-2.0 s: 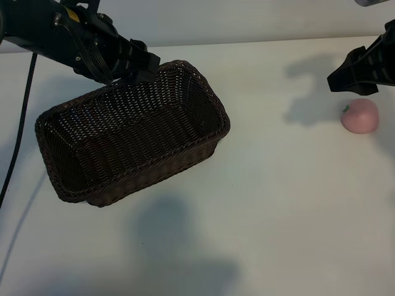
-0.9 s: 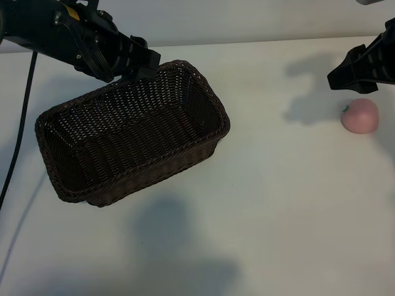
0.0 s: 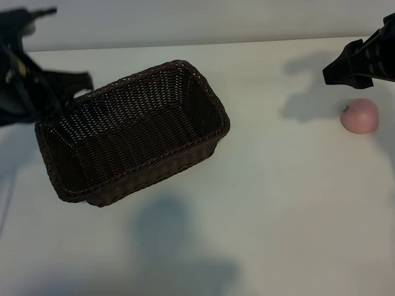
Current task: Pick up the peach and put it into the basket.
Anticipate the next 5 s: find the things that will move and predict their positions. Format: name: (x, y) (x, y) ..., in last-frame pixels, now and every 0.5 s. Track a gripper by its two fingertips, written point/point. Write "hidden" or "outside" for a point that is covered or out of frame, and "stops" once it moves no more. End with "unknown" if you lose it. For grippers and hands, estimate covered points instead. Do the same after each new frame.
dark brown wicker basket: (132, 133) (132, 133) (132, 133) (136, 134) (147, 140) (158, 135) (171, 128) (182, 99) (202, 80) (233, 87) (233, 102)
robot's left gripper: (37, 112)/(73, 104) (25, 156)/(59, 143) (60, 166)/(88, 153) (67, 175)/(94, 163) (72, 171)/(91, 162) (80, 148)/(94, 138) (93, 133)/(106, 122) (100, 111)/(111, 100) (123, 77)/(135, 67) (165, 97)/(177, 88) (165, 105)/(177, 96)

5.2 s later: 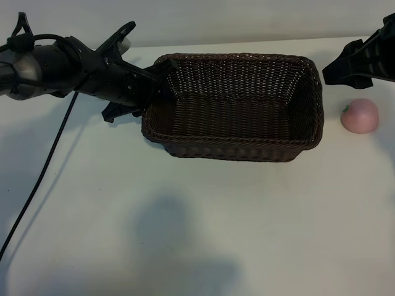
robot's left gripper: (165, 105)/(177, 97) (162, 118)/(187, 101) (138, 92)/(165, 80) (50, 61)/(86, 62) outside outside outside outside outside stops
robot's right gripper: (316, 82)/(345, 74) (316, 82)/(345, 74) (316, 82)/(345, 74) (316, 83)/(345, 75) (316, 84)/(345, 75) (316, 85)/(345, 77) (313, 86)/(341, 79) (314, 88)/(341, 79) (333, 98)/(363, 89) (335, 104)/(364, 98) (337, 119)/(363, 114)

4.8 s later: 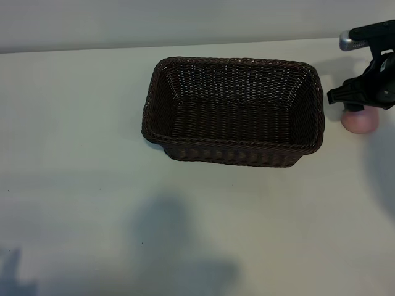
pink peach: (360, 116) (362, 118) (366, 99) (358, 72) (294, 93) (266, 115) (249, 131) stops
robot's right gripper: (338, 112)/(365, 106) (346, 121)/(350, 121) (362, 89)/(365, 89) (358, 67)/(360, 66) (265, 90)/(267, 89) (239, 117)/(243, 115) (225, 130)/(254, 116) (262, 51)/(293, 41) outside outside outside

